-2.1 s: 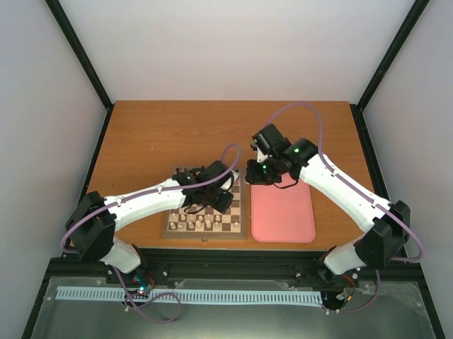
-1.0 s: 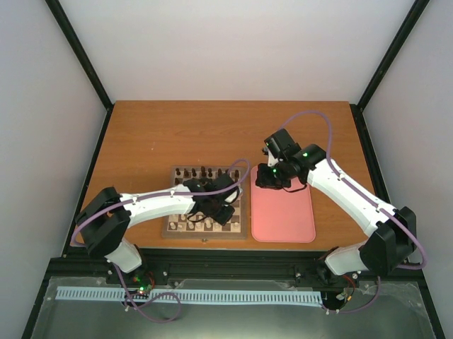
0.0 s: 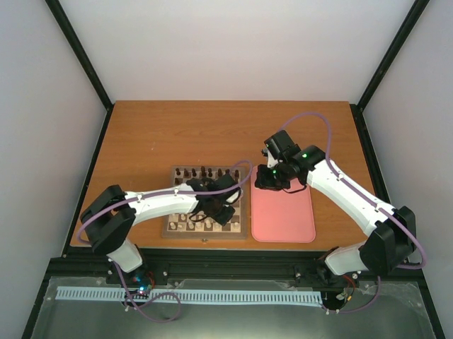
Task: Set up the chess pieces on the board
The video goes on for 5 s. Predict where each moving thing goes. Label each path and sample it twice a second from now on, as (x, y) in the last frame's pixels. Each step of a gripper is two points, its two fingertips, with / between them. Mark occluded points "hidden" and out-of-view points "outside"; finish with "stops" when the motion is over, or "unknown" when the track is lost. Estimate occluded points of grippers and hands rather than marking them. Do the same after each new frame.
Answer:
robot's left gripper: (225, 215)/(227, 217) (227, 214)/(229, 216) (226, 214)/(228, 216) (224, 215)/(227, 217) (223, 215)/(227, 219) (225, 213)/(229, 217) (224, 214)/(229, 219) (224, 214)/(229, 219) (226, 208)/(234, 214) (222, 199)/(231, 206) (186, 179)/(202, 185)
robot's right gripper: (256, 185)/(261, 185) (256, 184)/(261, 185) (256, 183)/(260, 184) (256, 183)/(261, 183) (256, 182)/(261, 183) (257, 183)/(261, 183) (257, 183)/(261, 183) (257, 183)/(261, 183) (256, 183)/(261, 184) (257, 187)/(262, 187) (241, 201)/(245, 200)

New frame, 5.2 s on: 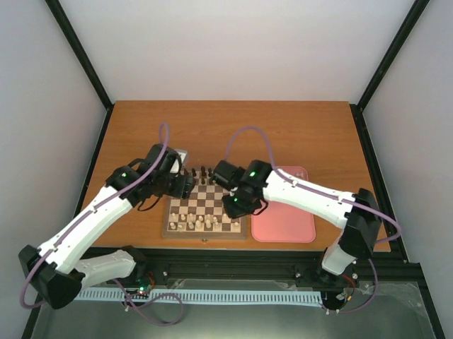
robot's left gripper: (174, 180)/(194, 185) (160, 180)/(187, 184) (156, 176)/(185, 179) stops
robot's right gripper: (234, 213)/(239, 211) (228, 217)/(232, 215) (223, 219)/(227, 217) (222, 225)/(227, 223) (222, 227)/(227, 225) (223, 228)/(228, 226) (224, 228)/(229, 225) (224, 227)/(229, 224) (224, 226)/(229, 223) (222, 224)/(229, 221) (223, 217)/(231, 213)

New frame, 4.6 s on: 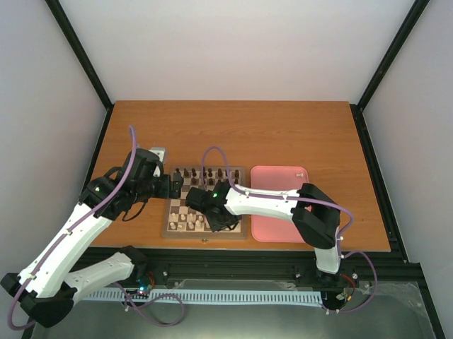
robot's right gripper: (222, 223)/(229, 219) (223, 216)/(232, 212) (221, 209)/(229, 205) (221, 214)/(229, 210) (221, 215)/(229, 211) (224, 217)/(232, 213) (221, 213)/(229, 209) (225, 206)/(233, 202) (216, 209)/(225, 204) (213, 214)/(223, 208) (213, 216)/(222, 211)

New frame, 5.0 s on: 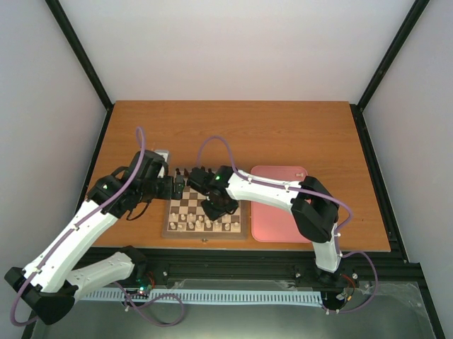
robot's left gripper: (155, 180)/(184, 183) (155, 181)/(184, 184) (155, 181)/(184, 184) (156, 181)/(185, 184) (156, 181)/(185, 183) (156, 181)/(185, 183) (157, 180)/(186, 183) (157, 175)/(186, 177) stops
robot's right gripper: (213, 216)/(222, 211) (214, 216)/(223, 211) (214, 215)/(223, 210) (213, 218)/(223, 213) (215, 216)/(224, 211) (216, 216)/(225, 210) (214, 210)/(225, 204) (262, 181)/(276, 179) (288, 174)/(298, 176) (292, 174)/(300, 178) (295, 177)/(300, 180)

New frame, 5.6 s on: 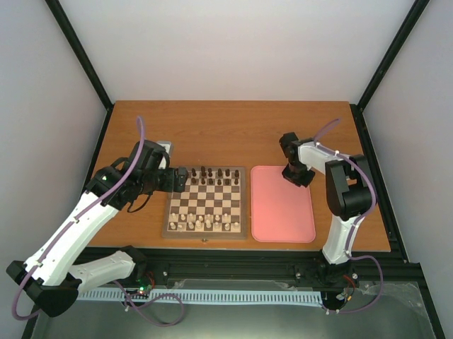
robot's right gripper: (299, 184)/(299, 184) (293, 167)/(305, 171) (288, 170)/(303, 171) (289, 175)/(303, 176) (281, 181)/(293, 183) (292, 167)/(302, 168) (298, 170)/(307, 168) (296, 174)/(304, 171) (296, 179)/(302, 176) stops

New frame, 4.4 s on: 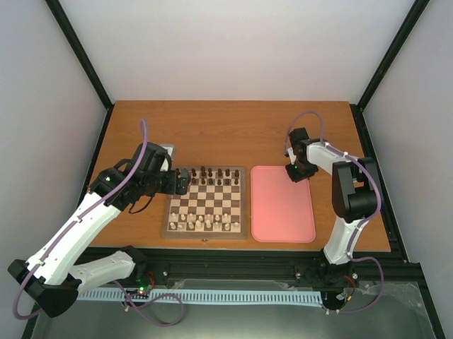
robot's left gripper: (161, 176)/(189, 179) (161, 176)/(189, 179) (161, 177)/(190, 180) (164, 176)/(192, 179) (190, 170)/(215, 171) (247, 174)/(263, 170) (267, 161)/(277, 156) (272, 168)/(280, 162) (277, 173)/(285, 167) (283, 169)/(285, 167) (284, 170)/(284, 170)
robot's right gripper: (296, 179)/(302, 176) (295, 178)/(301, 175) (294, 179)/(298, 178) (288, 178)/(291, 178) (281, 163)/(284, 163) (277, 167)/(279, 166) (278, 173)/(281, 173) (277, 170)/(280, 169) (278, 172)/(281, 171) stops

